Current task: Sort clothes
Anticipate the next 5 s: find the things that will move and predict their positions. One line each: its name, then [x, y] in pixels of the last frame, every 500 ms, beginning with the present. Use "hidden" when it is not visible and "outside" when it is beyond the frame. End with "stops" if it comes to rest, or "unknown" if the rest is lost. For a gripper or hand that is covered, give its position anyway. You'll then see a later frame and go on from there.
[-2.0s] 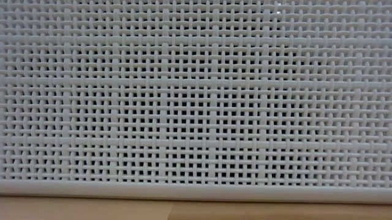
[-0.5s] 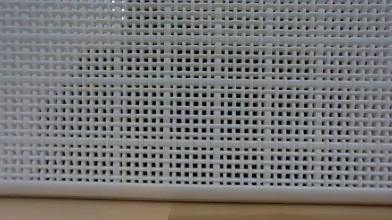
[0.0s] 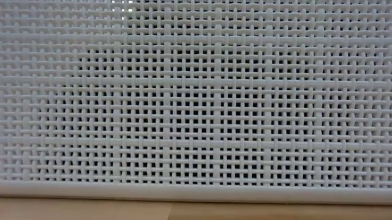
white woven plastic basket: [198, 100] [198, 100] [198, 100] [198, 100] [198, 100] [198, 100] [198, 100] [197, 103] [196, 107] stops

